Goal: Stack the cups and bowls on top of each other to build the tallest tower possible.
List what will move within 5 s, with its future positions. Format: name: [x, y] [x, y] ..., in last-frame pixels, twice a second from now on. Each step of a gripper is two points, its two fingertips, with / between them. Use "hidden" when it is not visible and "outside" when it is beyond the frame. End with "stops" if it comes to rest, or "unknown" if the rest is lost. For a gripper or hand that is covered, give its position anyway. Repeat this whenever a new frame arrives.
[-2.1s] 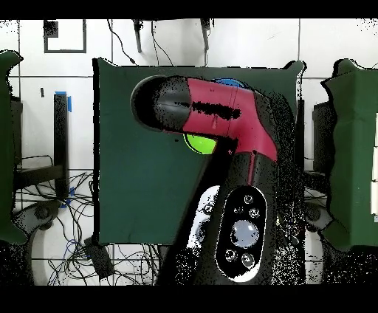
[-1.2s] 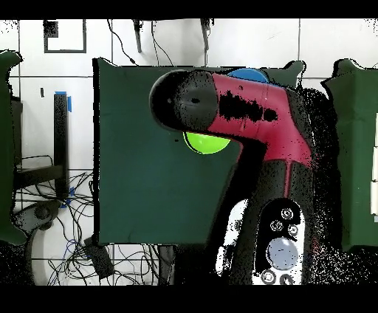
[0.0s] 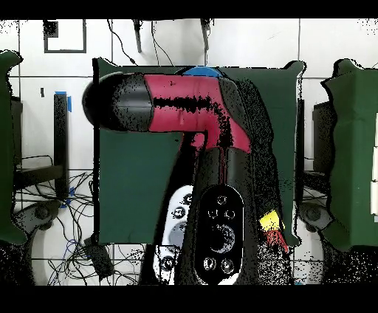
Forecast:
blue bowl: [200, 96] [183, 91] [191, 83] [202, 83] [211, 87] [210, 86] [209, 85] [223, 81] [235, 83] [226, 90] [217, 94]
gripper: [176, 88]/[176, 88] [155, 89]/[155, 89] [159, 78]/[159, 78] [172, 74]/[172, 74] [182, 73]/[182, 73] [183, 73]/[183, 73] [178, 74]/[178, 74] [190, 72]/[190, 72] [208, 71]/[208, 71] [201, 78]/[201, 78] [191, 84]/[191, 84]

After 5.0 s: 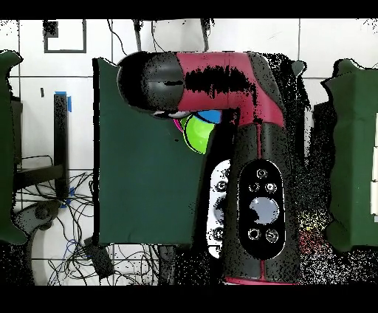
blue bowl: [217, 94] [215, 95] [214, 94] [212, 94] [209, 95] [209, 100] [216, 102] [225, 106] [224, 118] [220, 127] [218, 131]
gripper: [190, 86]/[190, 86] [189, 87]/[189, 87] [189, 85]/[189, 85] [187, 86]/[187, 86] [183, 89]/[183, 89] [183, 95]/[183, 95] [192, 94]/[192, 94] [201, 104]/[201, 104] [197, 116]/[197, 116] [195, 124]/[195, 124] [194, 130]/[194, 130]

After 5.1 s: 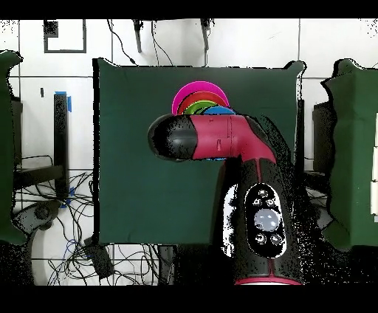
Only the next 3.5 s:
blue bowl: [217, 133] [217, 131] [217, 127] [217, 127] [217, 127] [213, 130] [208, 135] [208, 135]
gripper: [194, 130]/[194, 130] [193, 128]/[193, 128] [193, 124]/[193, 124] [193, 124]/[193, 124] [193, 124]/[193, 124] [186, 124]/[199, 125] stops

